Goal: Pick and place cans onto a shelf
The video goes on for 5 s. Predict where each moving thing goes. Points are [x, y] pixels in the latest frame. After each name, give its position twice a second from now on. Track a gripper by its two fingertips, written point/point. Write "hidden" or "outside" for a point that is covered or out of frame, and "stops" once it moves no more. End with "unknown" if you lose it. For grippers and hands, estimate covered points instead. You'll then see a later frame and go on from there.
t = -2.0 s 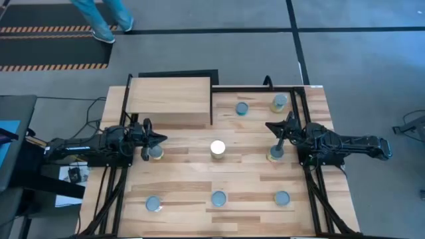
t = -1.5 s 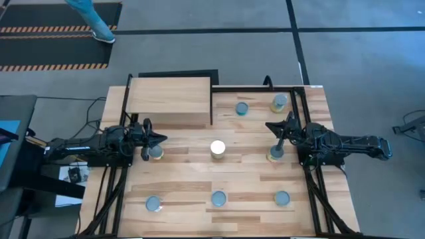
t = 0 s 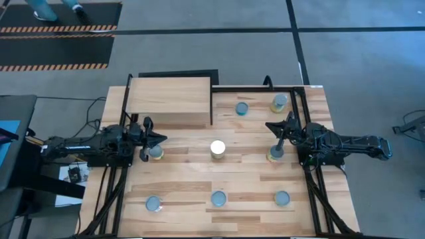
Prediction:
tall green-label can: [218, 149] [218, 149] [218, 149] [218, 149] [218, 149] [218, 149] [218, 149] [215, 147] [212, 145] [208, 144] [203, 143]
robot's left gripper: [168, 138]/[168, 138] [180, 139]/[180, 139] [184, 151]/[184, 151] [193, 154]/[193, 154] [212, 154]/[212, 155] [213, 149]/[212, 154] [212, 148]/[212, 151] [213, 149]/[213, 149] [212, 149]/[212, 149] [203, 148]/[203, 148] [201, 148]/[201, 149]

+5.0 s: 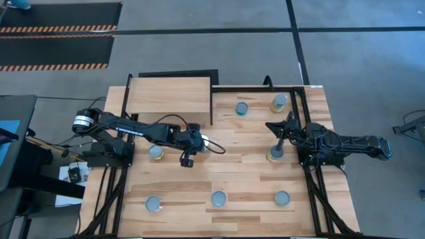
tall green-label can: [203, 143] [202, 143] [202, 143] [199, 138] [190, 129] [157, 86] [145, 82] [144, 80] [143, 78] [143, 77] [147, 78]
robot's left gripper: [201, 148]/[201, 149] [201, 147]/[200, 151] [202, 145]/[201, 149] [202, 144]/[202, 145] [188, 127]/[188, 127] [157, 83]/[157, 83] [145, 74]/[145, 74] [148, 72]/[148, 72] stops

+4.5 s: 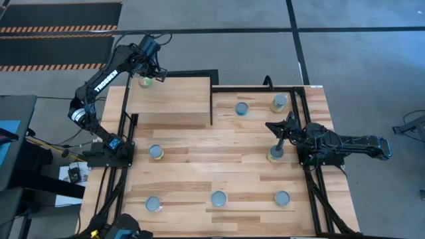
robot's left gripper: [149, 73]/[150, 73] [150, 72]/[150, 72] [149, 73]/[149, 73] [146, 70]/[151, 72] [169, 78]/[171, 80] [184, 117]/[184, 117] [182, 125]/[182, 126] [181, 118]/[181, 118] stops
robot's right gripper: [266, 124]/[266, 122] [266, 124]/[266, 122] [266, 124]/[266, 122] [266, 124]/[266, 122] [266, 124]/[266, 122] [266, 124]/[266, 122] [266, 123]/[266, 122] [268, 120]/[268, 119] [259, 117]/[259, 117] [244, 112]/[244, 111] [238, 113]/[241, 108]

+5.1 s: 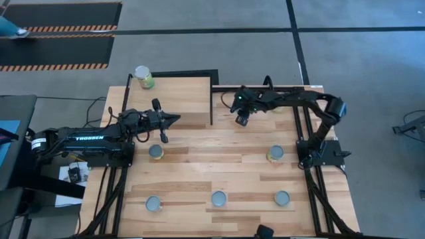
robot's left gripper: [181, 116]/[181, 116] [181, 116]/[181, 116] [181, 117]/[181, 118] [182, 121]/[182, 121] [183, 128]/[183, 128] [185, 137]/[185, 137] [198, 145]/[198, 145] [206, 151]/[205, 154] [203, 152]/[203, 156] [203, 145]/[203, 145] [179, 94]/[179, 94]
robot's right gripper: [240, 112]/[242, 107] [241, 114]/[241, 113] [230, 139]/[230, 138] [208, 155]/[208, 155] [203, 156]/[202, 151] [214, 150]/[214, 150] [221, 136]/[221, 136] stops

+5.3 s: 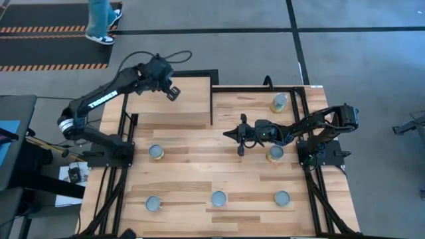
robot's left gripper: [171, 83]/[171, 83] [170, 82]/[170, 82] [170, 81]/[170, 81] [170, 81]/[170, 81] [170, 82]/[171, 82] [170, 82]/[171, 83] [170, 82]/[171, 83] [170, 83]/[172, 84] [172, 78]/[176, 82] [180, 91]/[181, 91] [174, 87]/[174, 87]

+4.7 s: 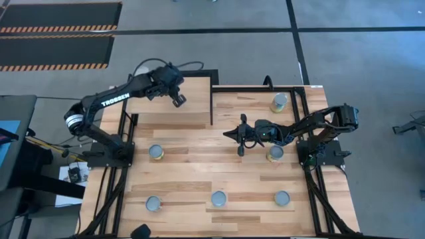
robot's left gripper: [176, 86]/[176, 86] [172, 88]/[172, 88] [170, 85]/[170, 85] [184, 100]/[184, 100] [182, 127]/[182, 127] [179, 132]/[179, 132] [179, 133]/[179, 133] stops
robot's right gripper: [223, 134]/[223, 134] [223, 134]/[223, 134] [223, 134]/[223, 134] [223, 134]/[223, 134] [236, 143]/[236, 142] [260, 156]/[262, 153] [272, 159]/[277, 153] [267, 156]/[267, 155] [222, 149]/[222, 149] [201, 149]/[201, 148] [199, 150]/[198, 147]

